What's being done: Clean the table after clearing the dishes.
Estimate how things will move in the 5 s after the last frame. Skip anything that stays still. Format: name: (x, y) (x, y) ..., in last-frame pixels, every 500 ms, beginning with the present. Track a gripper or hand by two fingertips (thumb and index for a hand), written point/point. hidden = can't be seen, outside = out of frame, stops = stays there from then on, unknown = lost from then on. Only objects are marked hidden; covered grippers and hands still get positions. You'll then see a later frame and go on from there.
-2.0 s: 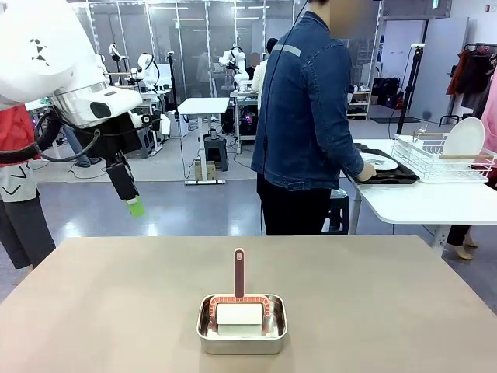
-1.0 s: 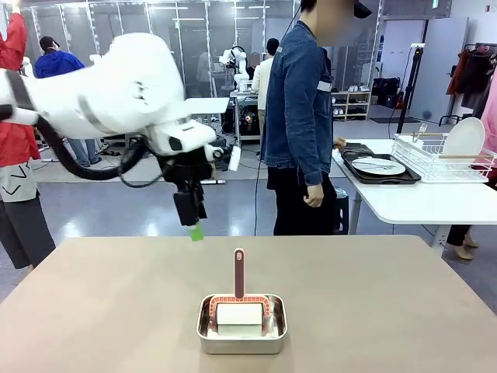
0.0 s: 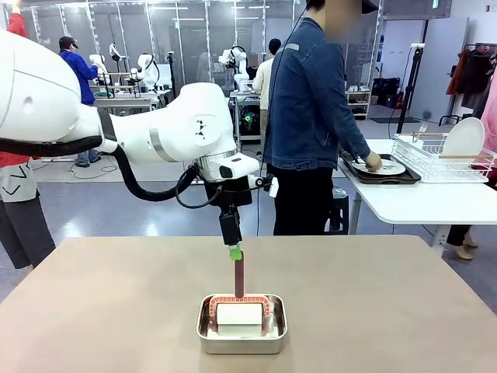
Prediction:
pink lint roller: (239, 300) (239, 300) (239, 300) (239, 300) (239, 299) (227, 245) (183, 238) (173, 246) (174, 253) (175, 261) (148, 270)
dark gray cloth: (349, 148) (361, 132) (368, 122) (369, 120) (369, 114) (365, 120) (364, 122) hidden hidden hidden hidden
metal utensil: (377, 168) (377, 138) (375, 120) (370, 119) (368, 114) (366, 119) (377, 118) (389, 124) (400, 132) (412, 141) (412, 141)
metal utensil: (377, 164) (377, 164) (377, 164) (377, 164) (377, 164) (377, 164) (377, 164) (377, 164) (378, 164) (378, 164) (375, 144)
human hand on the left: (378, 166)/(374, 171) (375, 139)/(372, 145) (372, 122)/(370, 129) (369, 120)/(368, 127) (367, 117)/(367, 124) (363, 120)/(364, 127) (376, 118)/(379, 124) (379, 130)/(380, 136) (377, 147)/(375, 152) (376, 163)/(371, 169) (369, 145)/(367, 151)
human hand on the right: outside outside (349, 116)/(355, 113) outside (355, 111)/(364, 106) outside outside outside outside outside outside
robot's left gripper: (237, 258)/(239, 240) (240, 275)/(242, 259) (240, 282)/(241, 278) (242, 282)/(242, 279) (241, 280)/(242, 277) (234, 231)/(233, 228) (169, 205)/(164, 206) (166, 214)/(161, 216) (160, 227)/(155, 231) (161, 247)/(157, 252) (144, 263)/(141, 268)

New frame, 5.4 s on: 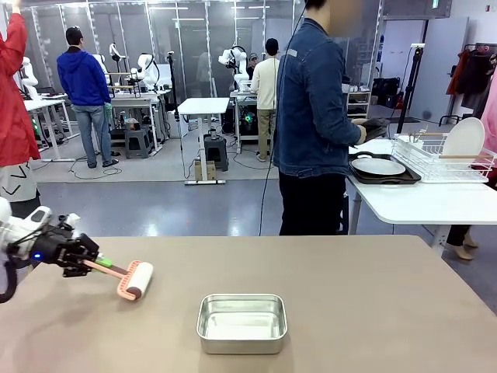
pink lint roller: (126, 277) (78, 278) (34, 280) (28, 271) (22, 263) (23, 255) (32, 241) (86, 215) (167, 240) (220, 256) (214, 252)
white plate: (378, 166) (378, 166) (378, 166) (378, 166) (378, 166) (378, 166) (376, 164) (368, 153) (370, 140) (373, 140) (384, 140)
dark gray cloth: (372, 130) (371, 127) (365, 122) hidden hidden hidden hidden (371, 133) (383, 130) (377, 130) (374, 132)
metal utensil: (372, 128) (377, 122) hidden hidden (414, 134) (414, 138) stops
human hand on the left: (364, 130)/(364, 137) (373, 124)/(374, 130) (360, 123)/(360, 129) (387, 121)/(387, 127) (415, 119)/(414, 125) (399, 146)/(398, 154) (385, 166)/(384, 174) (378, 153)/(375, 160) (369, 136)/(367, 143) (368, 136)/(367, 143) (381, 135)/(381, 142)
human hand on the right: (359, 124)/(368, 120) outside outside outside outside outside outside (361, 129)/(368, 127) (370, 132)/(377, 128) (366, 130)/(374, 126) outside
robot's left gripper: (111, 265)/(109, 271) (63, 267)/(60, 272) (20, 264)/(15, 269) (9, 238)/(3, 242) (7, 245)/(1, 249) (7, 243)/(1, 246) (14, 223)/(8, 225) (80, 195)/(78, 190) (168, 228)/(171, 221) (217, 237)/(219, 231) (212, 234)/(215, 228)

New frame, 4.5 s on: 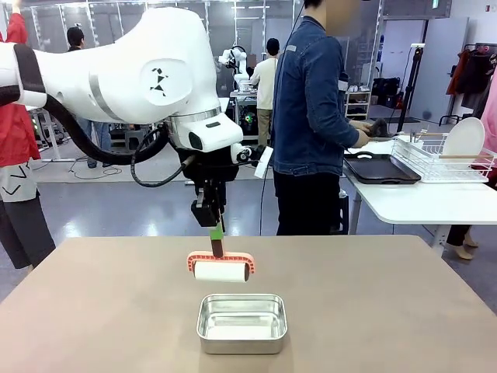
pink lint roller: (220, 256) (214, 252) (230, 277) (241, 294) (245, 307) (245, 312) stops
white plate: (373, 140) (384, 140) (377, 137) (419, 122) (455, 127) (459, 139) (455, 143) stops
dark gray cloth: (377, 130) (374, 132) (384, 128) (379, 122) (401, 123) (409, 132) (396, 139) (357, 146) (351, 149) stops
human hand on the left: (368, 136)/(367, 143) (381, 135)/(381, 142) (374, 134)/(372, 141) (420, 119)/(419, 127) (456, 114)/(454, 123) (458, 127)/(456, 137) (450, 145)/(448, 155) (337, 190)/(345, 196) (321, 197)/(331, 200) (312, 197)/(318, 200) (291, 198)/(291, 203)
human hand on the right: (366, 130)/(374, 126) outside (373, 130)/(383, 127) outside outside outside outside outside (336, 148)/(343, 145) (332, 157)/(338, 157) (324, 173)/(329, 175)
robot's left gripper: (217, 237)/(219, 231) (212, 234)/(215, 228) (230, 260)/(233, 255) (241, 272)/(242, 268) (246, 289)/(247, 285) (244, 287)/(246, 274) (242, 277)/(244, 263) (235, 259)/(237, 244) (232, 260)/(235, 244) (234, 259)/(236, 243) (234, 254)/(235, 240)

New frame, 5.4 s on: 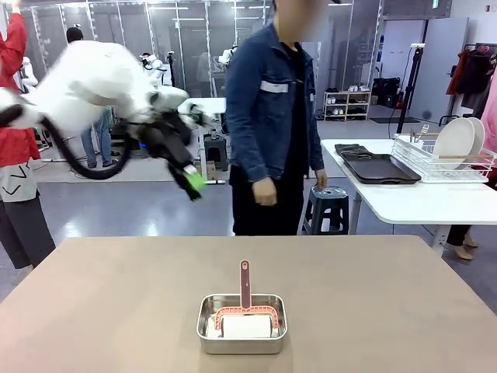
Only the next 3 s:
human hand on the left: (274, 199)/(269, 205) (185, 203)/(181, 209) (188, 206)/(187, 213) (202, 213)/(201, 220) (208, 220)/(207, 228) (194, 223)/(191, 231) (183, 228)/(180, 235)
human hand on the right: (318, 185)/(322, 190) (277, 204)/(280, 211) (269, 212)/(272, 220) (287, 220)/(290, 227) (300, 227)/(304, 234) (285, 229)/(288, 235) (274, 228)/(278, 235)
robot's left gripper: (204, 195)/(203, 203) (60, 174)/(73, 198) outside outside outside stops

